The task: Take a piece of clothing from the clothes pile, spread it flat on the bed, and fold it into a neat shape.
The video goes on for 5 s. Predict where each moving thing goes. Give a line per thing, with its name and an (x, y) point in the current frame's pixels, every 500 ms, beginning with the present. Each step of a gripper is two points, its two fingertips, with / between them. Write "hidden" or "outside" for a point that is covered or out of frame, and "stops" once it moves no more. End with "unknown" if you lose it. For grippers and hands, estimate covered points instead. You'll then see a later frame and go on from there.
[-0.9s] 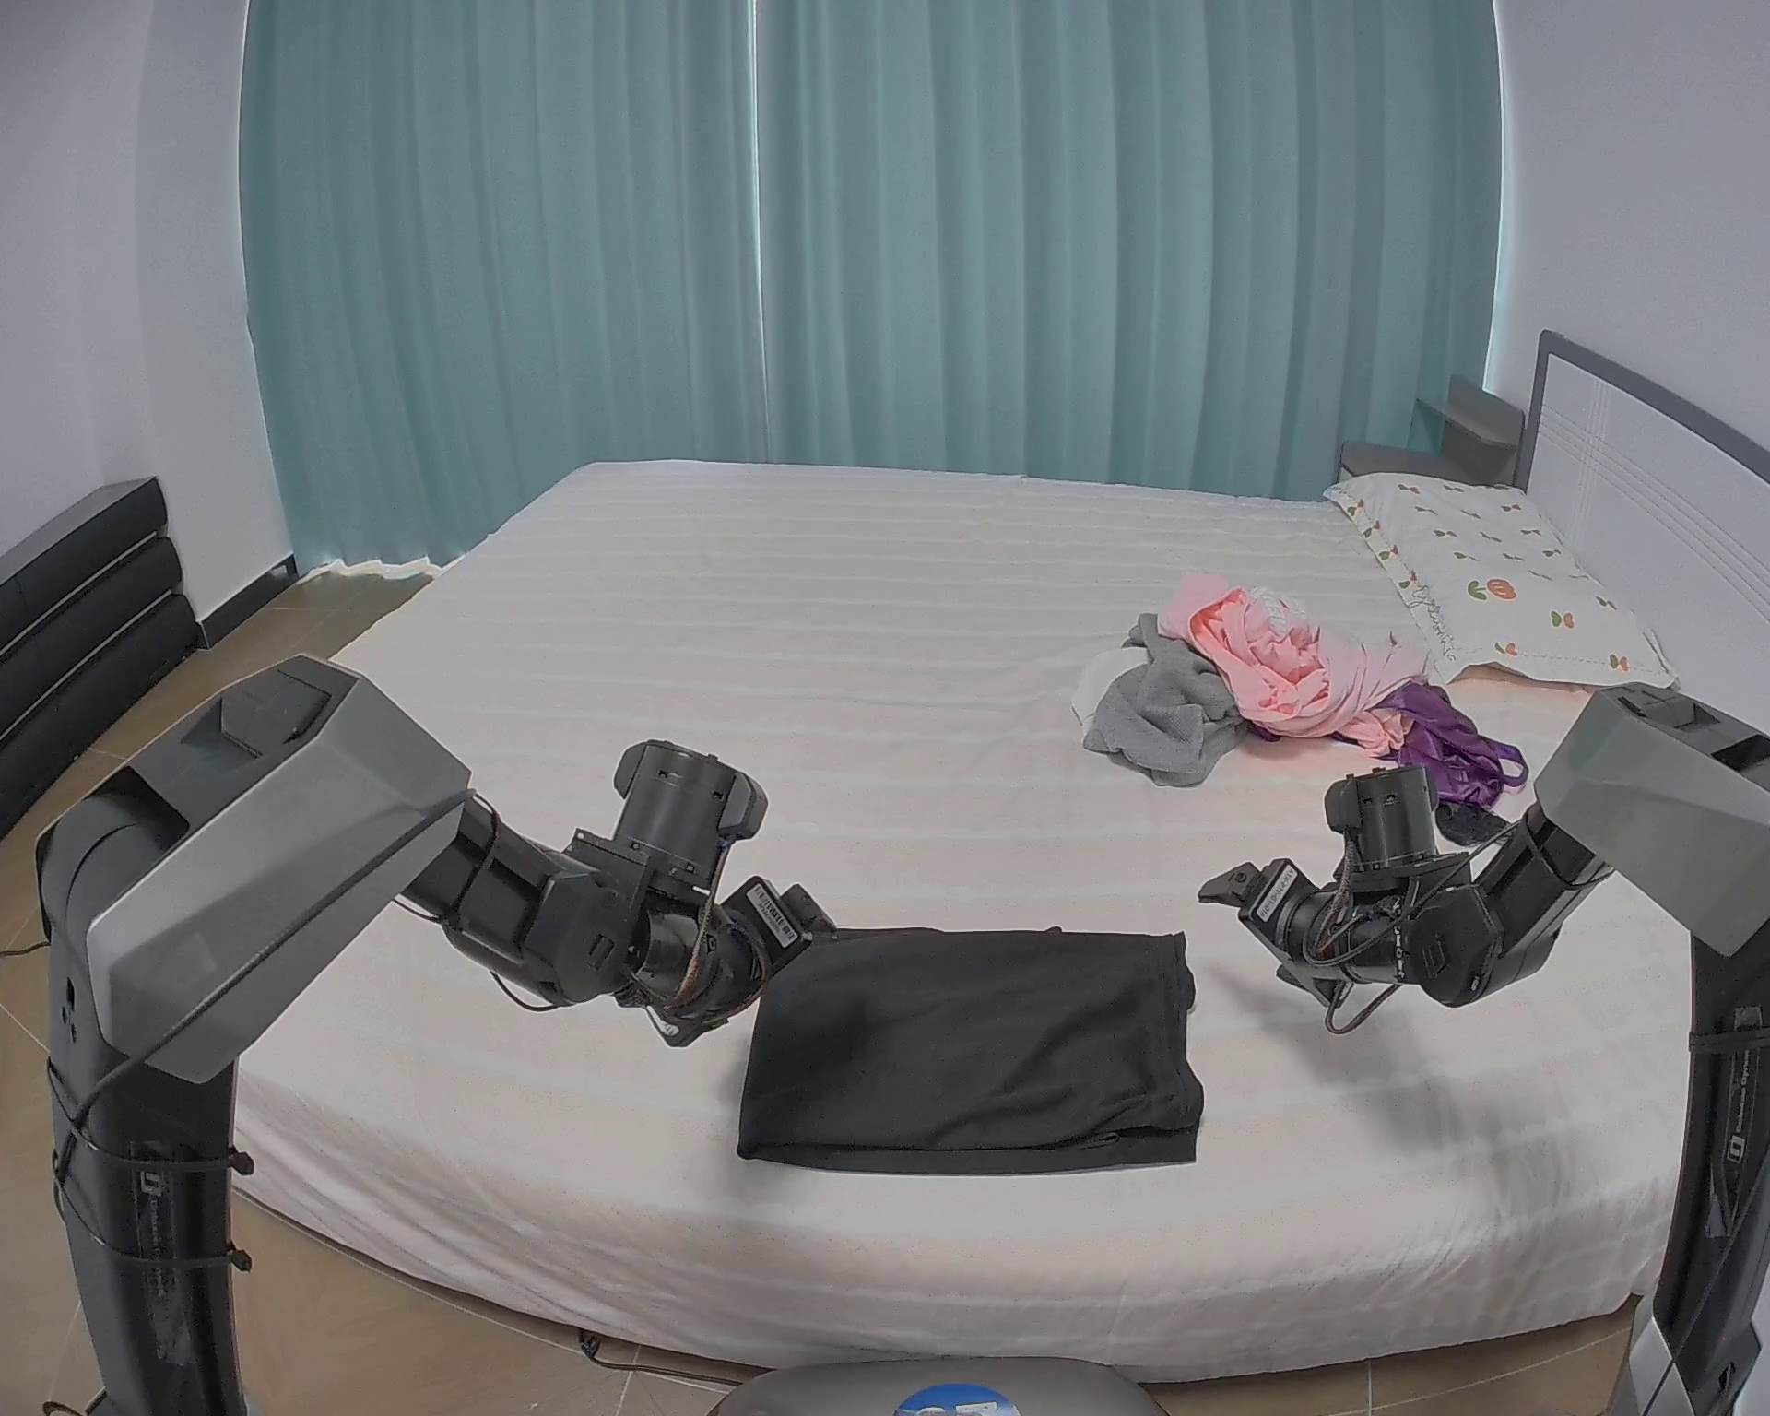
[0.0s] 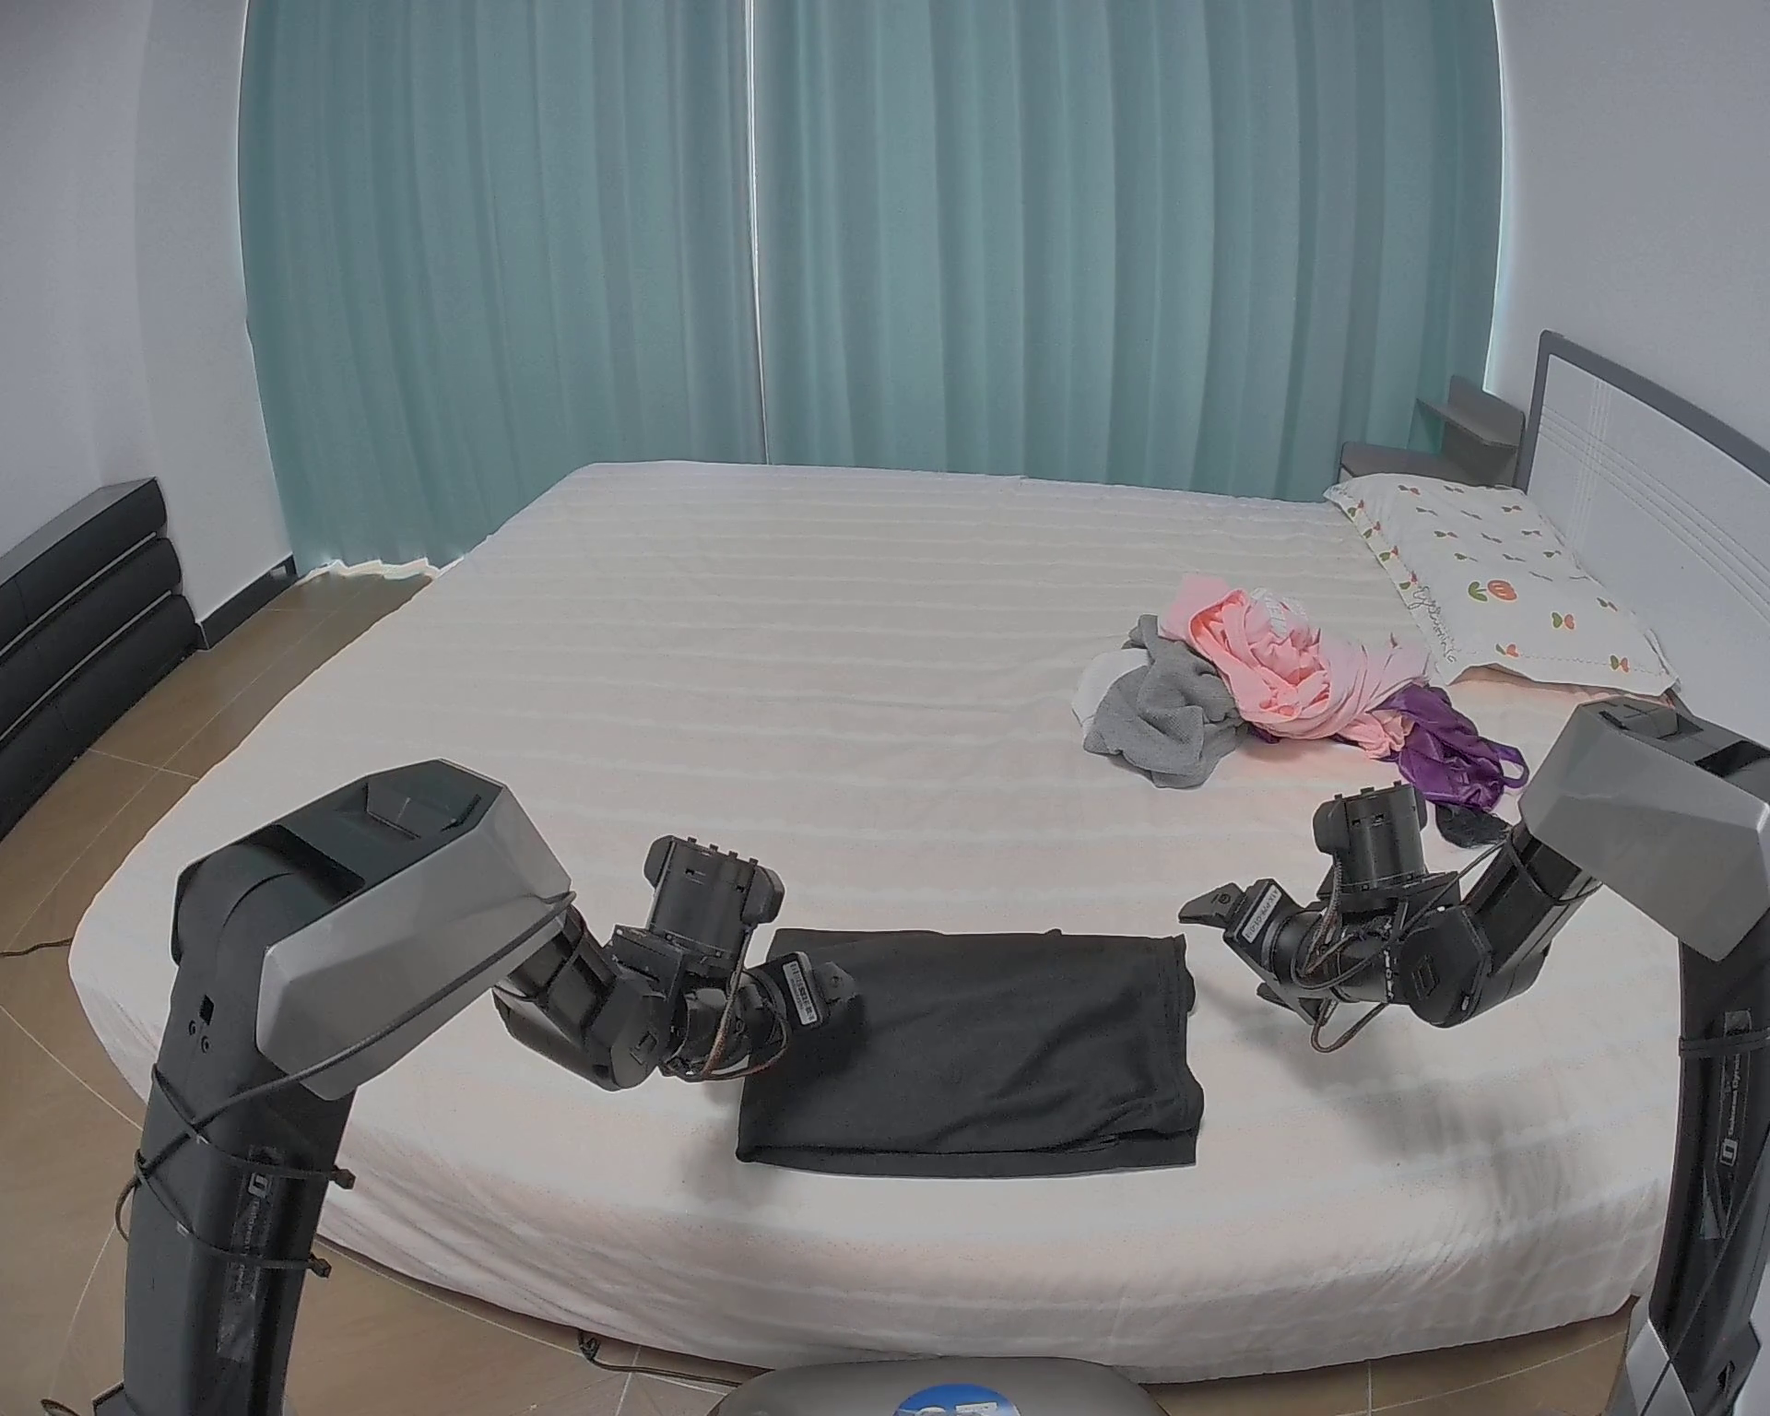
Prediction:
black folded shorts: (971, 1051) (971, 1051) (968, 1051) (956, 1046) (941, 1040) (926, 1033) (918, 1027) (915, 1039) stops
robot's left gripper: (737, 1025)/(847, 985) (789, 1012)/(797, 1009) (779, 1007)/(787, 1003) (772, 996)/(780, 992) (741, 967)/(749, 962) (728, 961)/(735, 957) (716, 950)/(724, 946) (719, 954)/(747, 937) (646, 981)/(744, 910) (513, 844)/(609, 743) (196, 671)/(279, 536)
robot's right gripper: (1187, 917)/(1261, 988) (1185, 924)/(1259, 995) (1184, 927)/(1259, 998) (1182, 929)/(1258, 999) (1184, 925)/(1260, 995) (1182, 925)/(1259, 996) (1179, 924)/(1257, 994) (1177, 922)/(1255, 993) (1197, 917)/(1277, 990) (1337, 823)/(1420, 900) (1585, 795)/(1658, 838)

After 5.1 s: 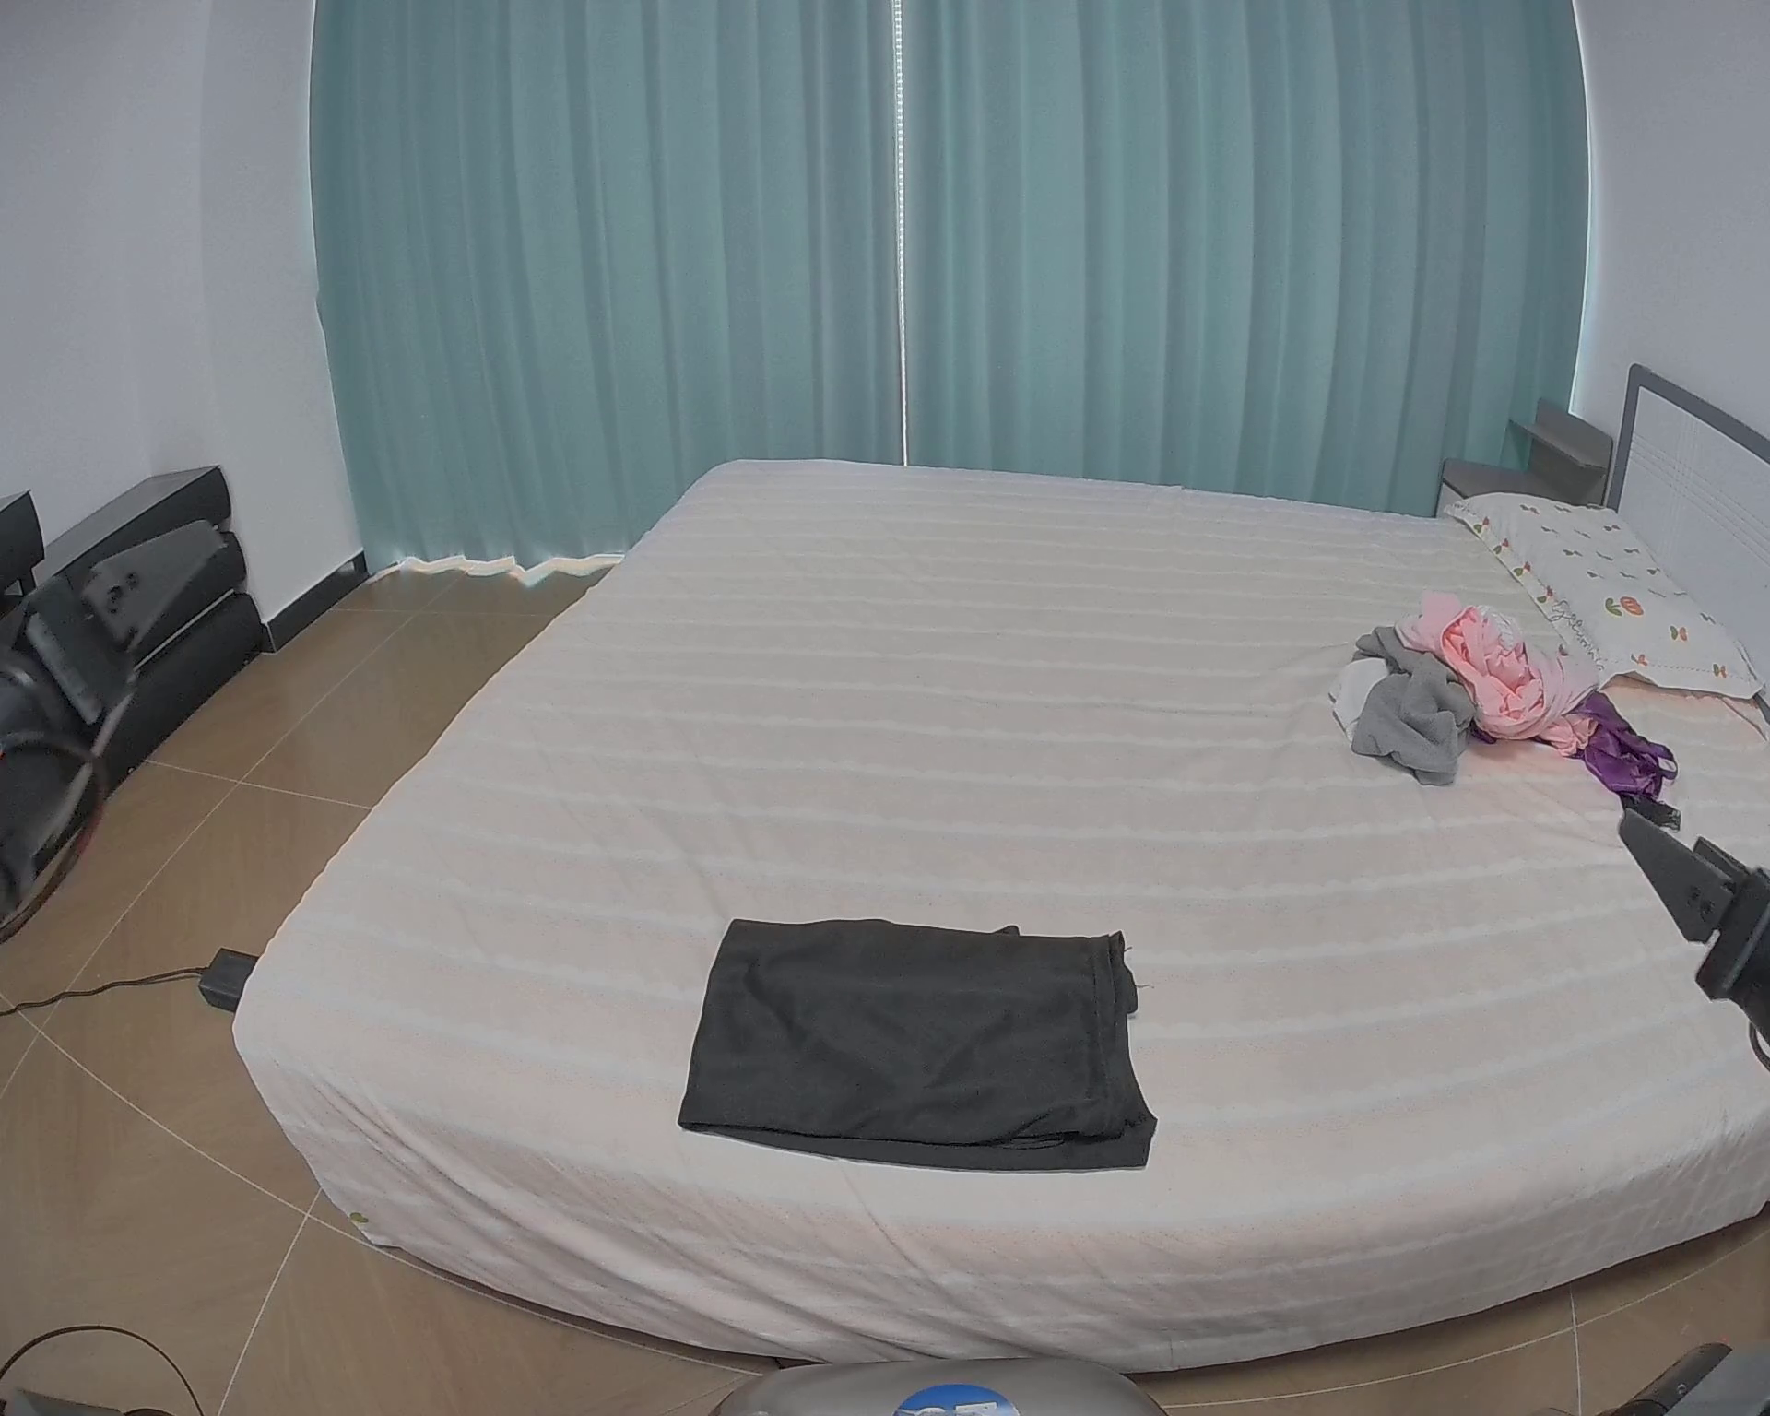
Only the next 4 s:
robot's left gripper: (117, 667)/(195, 533) outside outside outside (33, 1153)/(148, 1197) (22, 1159)/(126, 1183) (27, 1159)/(133, 1187) (50, 1165)/(155, 1201) (60, 1163)/(183, 1224)
robot's right gripper: (1630, 820)/(1699, 848) (1699, 1080)/outside outside (1763, 1096)/outside (1693, 1159)/outside (1662, 1192)/(1756, 1126) stops

